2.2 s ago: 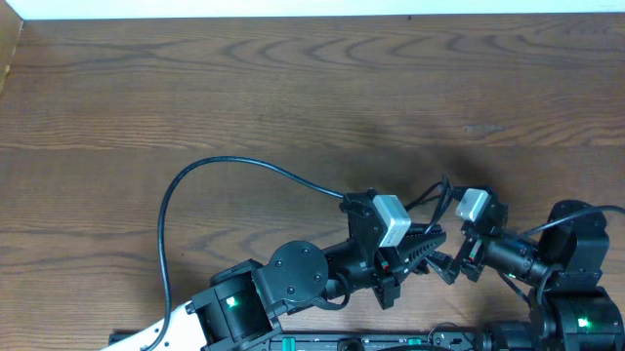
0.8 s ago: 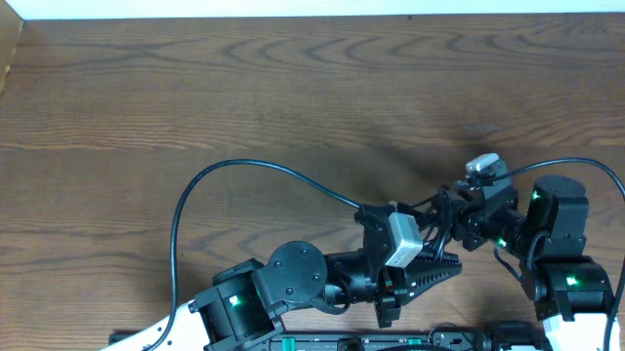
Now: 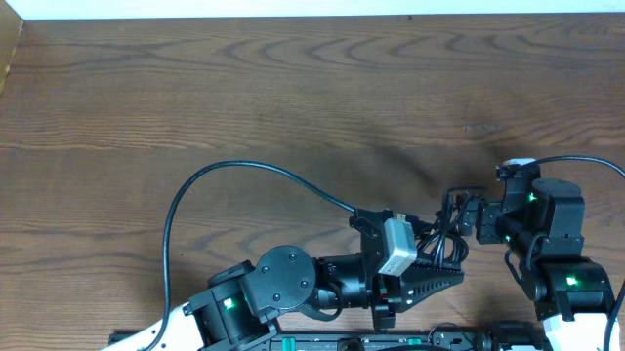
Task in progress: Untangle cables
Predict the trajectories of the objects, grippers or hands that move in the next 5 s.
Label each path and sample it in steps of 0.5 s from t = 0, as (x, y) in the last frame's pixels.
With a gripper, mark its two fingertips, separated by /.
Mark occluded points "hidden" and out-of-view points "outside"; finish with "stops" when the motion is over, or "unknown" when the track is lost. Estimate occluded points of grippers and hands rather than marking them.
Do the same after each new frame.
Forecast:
black cable bundle: (445, 232) (445, 234) (452, 236) (459, 241) (452, 234) (409, 230) (382, 226) (372, 220) (362, 215) (361, 204) (364, 190)
robot's left gripper: (463, 279)/(464, 282) (449, 272)/(450, 274) (449, 271)/(449, 274) (449, 271)/(449, 274) (426, 242)/(427, 244) (373, 204)/(374, 206) (378, 205)/(380, 207) (399, 211)/(400, 213) (385, 178)/(386, 179) (360, 139)/(361, 140) (359, 113)/(361, 114)
robot's right gripper: (459, 197)/(511, 195) (473, 202)/(528, 205) (492, 207)/(549, 217) (513, 215)/(572, 233) (534, 223)/(591, 251) (535, 219)/(592, 248) (452, 206)/(503, 195) (426, 214)/(467, 187) (419, 220)/(457, 191) (404, 233)/(428, 194) (401, 237)/(419, 194)

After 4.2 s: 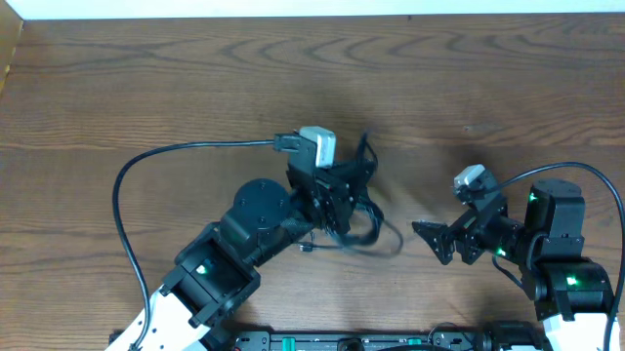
black cable bundle: (358, 213) (362, 198) (366, 184) (370, 178) (376, 185) (382, 185) (399, 178) (413, 172) (411, 175) (409, 177) (407, 178)
robot's left gripper: (372, 164)/(374, 164) (360, 127)/(361, 128) (365, 110)/(366, 111) (404, 119)/(405, 120) (426, 141)/(428, 142) (371, 119)/(398, 127) (344, 147)/(387, 155) (374, 175)/(409, 204) (389, 182)/(407, 199) (399, 184)/(401, 186) (395, 177)/(397, 179)
robot's right gripper: (413, 225)/(447, 193) (402, 234)/(424, 192) (401, 233)/(417, 193) (389, 221)/(398, 191) (396, 197)/(397, 195) (396, 201)/(396, 201) (411, 190)/(411, 190) (420, 179)/(420, 179) (416, 187)/(416, 187) (414, 186)/(414, 186) (411, 191)/(413, 182)

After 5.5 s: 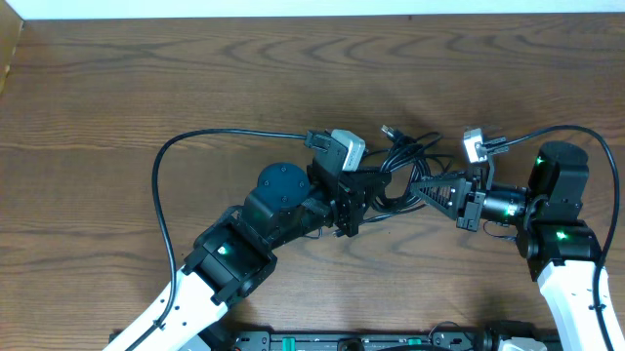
black cable bundle: (402, 174) (399, 172) (387, 158) (382, 164) (386, 174) (399, 178) (394, 187) (389, 210) (384, 234) (382, 247) (386, 245)
robot's left gripper: (389, 176)/(391, 177) (380, 156)/(383, 158) (360, 135)/(362, 135) (353, 138)/(356, 139) (376, 166)/(378, 168) (392, 169)/(394, 171) (385, 169)/(387, 172) (374, 182)/(376, 185) (382, 239)/(383, 242) (386, 250)/(387, 254) (390, 249)/(390, 252)
robot's right gripper: (412, 186)/(412, 186) (407, 189)/(407, 189) (393, 198)/(393, 198) (398, 194)/(404, 183) (402, 189)/(414, 177) (411, 190)/(435, 186) (407, 205)/(437, 188) (407, 223)/(434, 187) (409, 240)/(432, 199) (409, 242)/(422, 211) (409, 245)/(413, 227)

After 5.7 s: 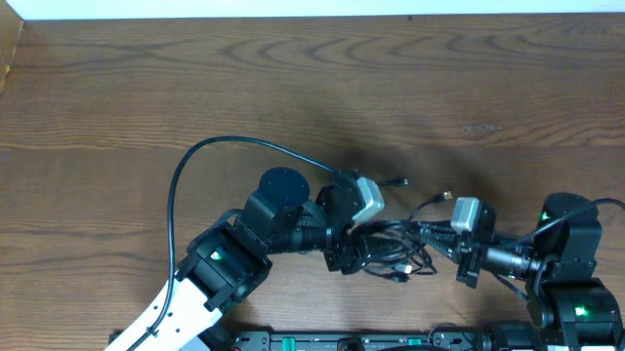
black cable bundle: (393, 242) (400, 231) (408, 220) (404, 218) (400, 222) (402, 223) (404, 223) (406, 227) (408, 233) (411, 239) (412, 241)
robot's left gripper: (386, 206)/(400, 245) (343, 194)/(385, 214) (343, 207)/(385, 215) (348, 201)/(386, 233) (335, 199)/(364, 245) (354, 205)/(379, 252) (384, 199)/(402, 253) (371, 178)/(391, 240) (333, 172)/(361, 221) (354, 198)/(367, 251) (384, 208)/(382, 268)
robot's right gripper: (413, 227)/(413, 227) (426, 201)/(426, 201) (427, 196)/(427, 196) (422, 202)/(422, 202) (415, 212)/(415, 212) (412, 220)/(412, 220) (414, 216)/(414, 216) (423, 204)/(423, 204) (432, 211)/(432, 211) (444, 219)/(444, 219) (449, 224)/(449, 224)

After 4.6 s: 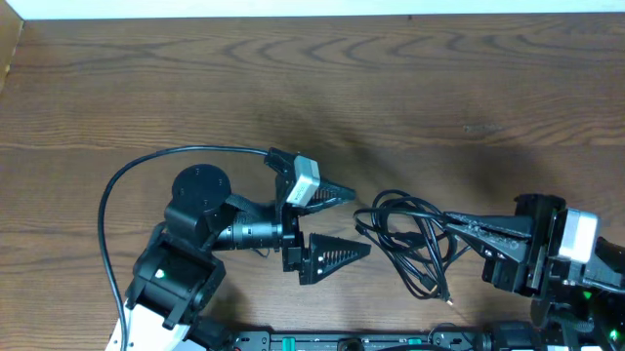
black cable bundle: (412, 241) (411, 241) (411, 241) (410, 241) (370, 183) (387, 184) (403, 185) (414, 184) (422, 188) (427, 191) (406, 181)
robot's left gripper: (358, 199)/(368, 254) (392, 211)/(388, 272) (399, 219)/(397, 249) (390, 224)/(390, 227) (349, 178)/(350, 180) (355, 165)/(357, 167) (397, 191)/(398, 194) (404, 195)/(405, 198) (410, 213)/(410, 216) (414, 216)/(414, 219) (390, 176)/(391, 179)
robot's right gripper: (445, 221)/(445, 221) (449, 224)/(449, 224) (447, 222)/(447, 222) (429, 199)/(429, 196) (419, 211)/(428, 185) (415, 218)/(432, 178) (423, 189)/(449, 168) (427, 184)/(458, 169) (420, 197)/(451, 168) (419, 198)/(451, 167) (411, 227)/(433, 180)

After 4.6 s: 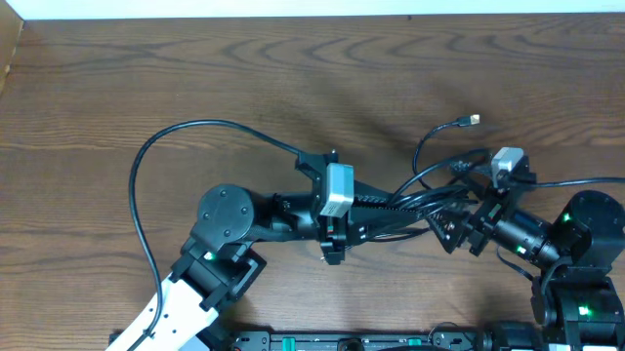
black cable bundle: (428, 191) (401, 178) (393, 192) (393, 203) (393, 205) (392, 200) (399, 200) (404, 213) (402, 223) stops
robot's left gripper: (416, 213)/(416, 216) (385, 175)/(385, 178) (372, 200)/(372, 203) (372, 205)/(372, 208) (375, 205)/(375, 208) (374, 199)/(374, 202) (388, 214)/(388, 216) (391, 218)/(391, 220) (396, 226)/(396, 228) (399, 198)/(396, 240) (399, 187)/(397, 242)
robot's right gripper: (417, 205)/(446, 170) (411, 227)/(434, 178) (416, 212)/(444, 154) (419, 202)/(456, 141) (419, 201)/(457, 140) (420, 199)/(459, 138) (424, 191)/(459, 138) (419, 209)/(448, 151) (422, 218)/(423, 212) (423, 216)/(423, 216) (433, 182)/(433, 182)

